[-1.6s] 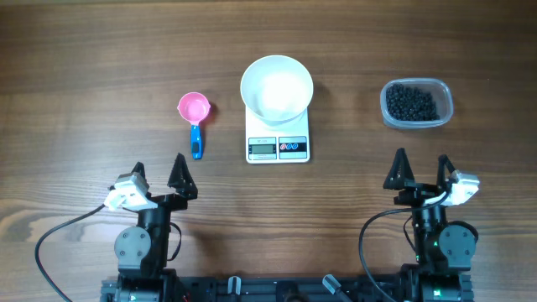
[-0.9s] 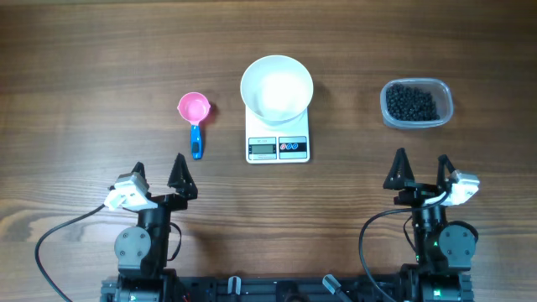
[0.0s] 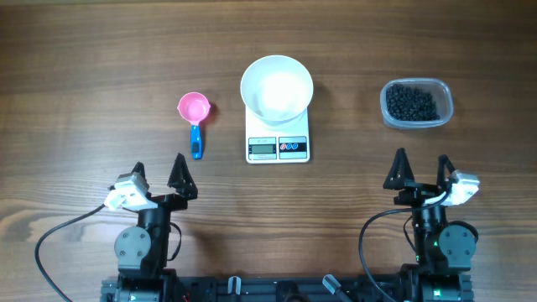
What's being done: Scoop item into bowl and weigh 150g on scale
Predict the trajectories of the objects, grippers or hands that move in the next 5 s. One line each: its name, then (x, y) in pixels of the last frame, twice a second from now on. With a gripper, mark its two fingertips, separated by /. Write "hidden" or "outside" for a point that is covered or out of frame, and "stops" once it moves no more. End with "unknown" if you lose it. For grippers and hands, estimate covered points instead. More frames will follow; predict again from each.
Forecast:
robot's left gripper: (140, 165)/(179, 157) (140, 165)/(179, 157) (140, 165)/(179, 157) (140, 165)/(179, 157) (140, 165)/(179, 157) (131, 157)/(172, 150) (105, 151)/(155, 140) (122, 109)/(170, 93) (143, 121)/(185, 107) (167, 133)/(203, 122) (181, 134)/(207, 127)

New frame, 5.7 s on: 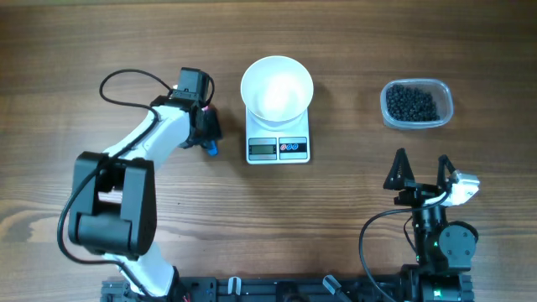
robot's left gripper: (193, 136)/(212, 130) (191, 130)/(207, 125) (193, 129)/(204, 125) (194, 128)/(203, 126) (193, 129)/(206, 125) (193, 128)/(204, 125) (192, 129)/(204, 125) (194, 127)/(202, 125) (192, 119)/(199, 116) (193, 127)/(200, 125) (192, 130)/(202, 126)

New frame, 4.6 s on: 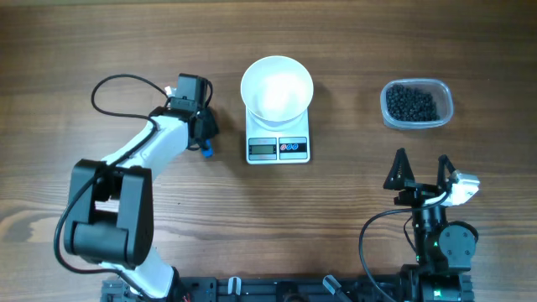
robot's left gripper: (193, 129)/(200, 127) (192, 130)/(202, 126) (196, 133)/(206, 130) (193, 133)/(209, 128) (188, 135)/(214, 126) (184, 136)/(219, 125) (182, 138)/(218, 129) (187, 136)/(219, 132) (192, 134)/(219, 131) (195, 133)/(219, 130) (197, 132)/(218, 129)

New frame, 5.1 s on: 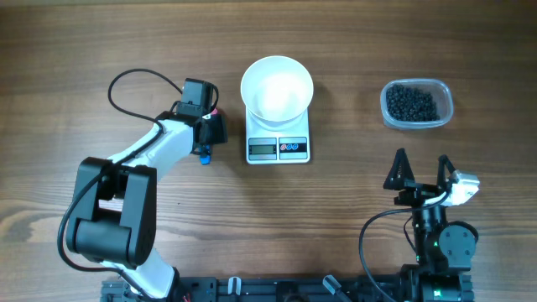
pink scoop with blue handle: (202, 126) (205, 124) (207, 122) (207, 122) (207, 121) (207, 120) (207, 110) (207, 93) (206, 75) (253, 61) (285, 65)
robot's left gripper: (197, 132)/(217, 129) (201, 131)/(213, 129) (203, 129)/(212, 127) (203, 129)/(212, 127) (203, 127)/(213, 125) (204, 128)/(212, 126) (203, 117)/(211, 116) (188, 79)/(193, 76) (212, 78)/(212, 78) (251, 63)/(251, 63) (297, 76)/(297, 76)

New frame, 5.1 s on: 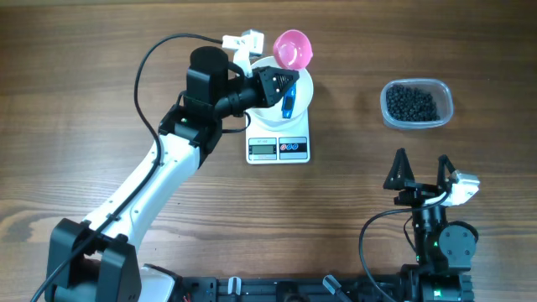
pink scoop with blue handle: (291, 67) (289, 65) (289, 65) (289, 64) (285, 58) (266, 41) (278, 34) (294, 30) (293, 27) (292, 24) (292, 21)
robot's left gripper: (295, 74)/(295, 74) (294, 72)/(294, 72) (293, 71)/(293, 71) (293, 70)/(293, 70) (293, 69)/(293, 69) (280, 46)/(280, 46) (267, 25)/(267, 25) (300, 32)/(300, 31) (284, 18)/(284, 18) (292, 19)/(292, 19) (297, 21)/(297, 21)
robot's right gripper: (401, 150)/(441, 156) (401, 150)/(441, 156) (401, 150)/(441, 156) (401, 150)/(441, 156) (401, 150)/(441, 156) (401, 150)/(441, 156) (396, 148)/(427, 139) (361, 79)/(368, 79) (302, 72)/(313, 74) (301, 48)/(303, 53) (302, 46)/(302, 47)

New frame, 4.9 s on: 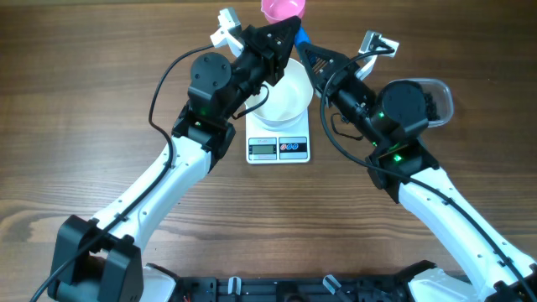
pink scoop with blue handle: (292, 22) (292, 20) (362, 44) (436, 107) (433, 106) stops
robot's left gripper: (297, 22)/(297, 21) (294, 42)/(304, 21) (279, 49)/(303, 46) (252, 68)/(276, 67) (229, 70)/(266, 71) (228, 72)/(265, 73) (227, 72)/(265, 73) (227, 73)/(265, 73) (227, 75)/(264, 76) (226, 80)/(264, 79) (226, 83)/(264, 82)
robot's right gripper: (302, 46)/(302, 48) (303, 51)/(304, 51) (375, 63)/(377, 64) (436, 108)/(439, 108) (426, 107)/(429, 107) (421, 104)/(424, 105) (433, 88)/(438, 90) (436, 92)/(437, 92) (430, 92)/(431, 92) (433, 94)/(440, 97) (417, 89)/(457, 102)

